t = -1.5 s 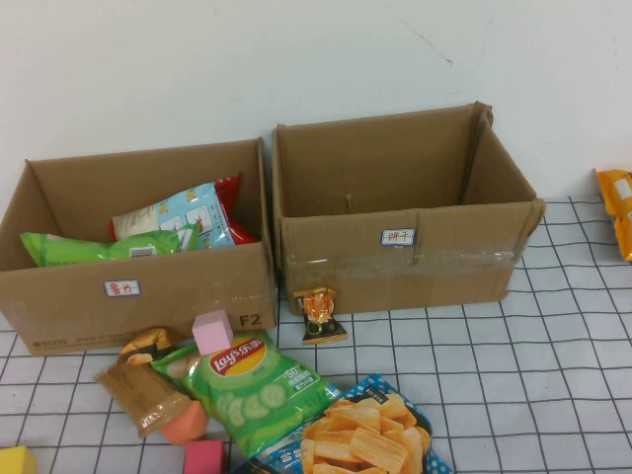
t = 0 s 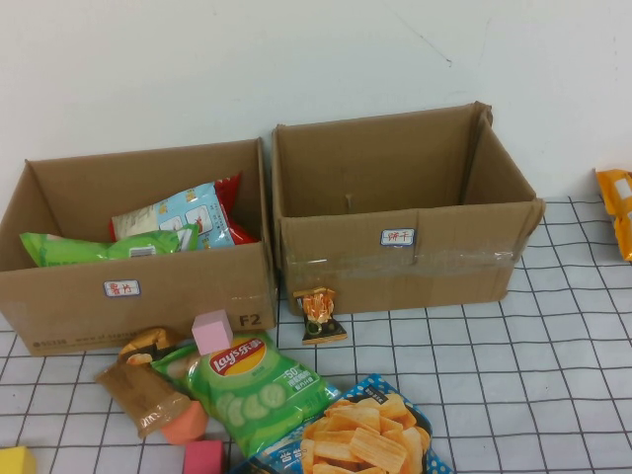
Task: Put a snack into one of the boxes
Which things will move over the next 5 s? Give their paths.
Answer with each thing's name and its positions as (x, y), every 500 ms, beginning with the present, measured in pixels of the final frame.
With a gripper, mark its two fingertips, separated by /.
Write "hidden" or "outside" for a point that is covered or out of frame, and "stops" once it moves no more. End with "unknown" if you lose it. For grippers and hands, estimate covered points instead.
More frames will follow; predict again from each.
small orange and black snack packet: (148, 348) (148, 348) (148, 348) (148, 348) (148, 348) hidden hidden hidden (270, 187) (315, 142) hidden
brown snack packet: (142, 394) (142, 394) (142, 394) (142, 394) (142, 394) (143, 395) (143, 405) (141, 419) stops
orange block: (184, 422) (184, 422) (184, 422) (184, 422) (184, 422) (184, 423) (187, 432) (190, 443) stops
robot's left gripper: outside (38, 375)/(38, 375) (74, 344)/(132, 342) (115, 331)/(170, 328) (123, 348)/(176, 344) (122, 347)/(171, 340) (142, 367)/(167, 362) (141, 302)/(169, 301) (248, 186)/(278, 190) (319, 154)/(352, 159) (283, 163)/(295, 167)

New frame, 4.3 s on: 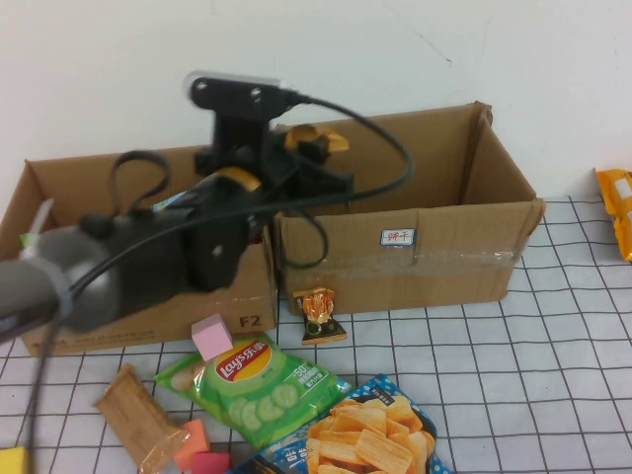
brown snack packet: (141, 419) (141, 419) (141, 419) (141, 419) (141, 419) (141, 419) (141, 419) (142, 422) (145, 425) (150, 430) (153, 425)
robot's left gripper: (296, 148)/(324, 151) (292, 171)/(330, 174) (233, 196)/(233, 196) (147, 396)/(147, 396) (72, 404)/(81, 402) (75, 400)/(120, 372) (110, 431)/(150, 402) (108, 438)/(148, 411) (115, 418)/(153, 391) (125, 435)/(162, 409) (134, 422)/(163, 401)

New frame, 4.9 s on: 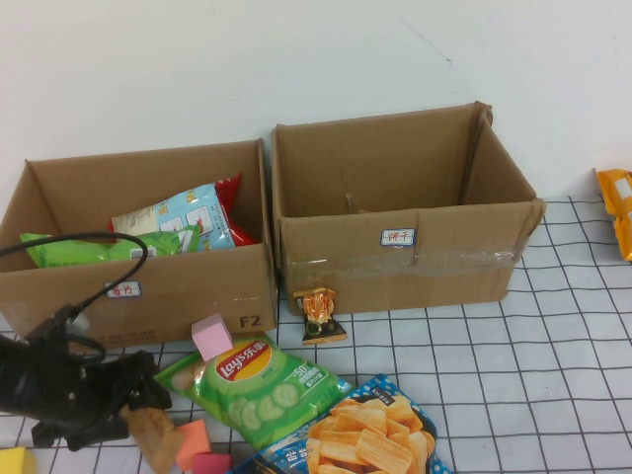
brown snack packet: (151, 426) (160, 424) (161, 399) (151, 300) (242, 155) (310, 123) (344, 213) (349, 217) stops
green Lay's chip bag: (256, 389) (264, 387) (276, 385) (282, 383) stops
blue snack bag: (350, 454) (353, 455) (361, 458) stops
orange block: (192, 444) (197, 444) (202, 444) stops
robot's left gripper: (130, 426)/(165, 401) (145, 418)/(161, 406) (159, 416)/(169, 410) (139, 314)/(149, 311) (230, 125)/(240, 124) (303, 115)/(312, 116) (293, 121)/(318, 121) (218, 96)/(218, 96) (104, 173)/(104, 173) (68, 312)/(68, 312) outside

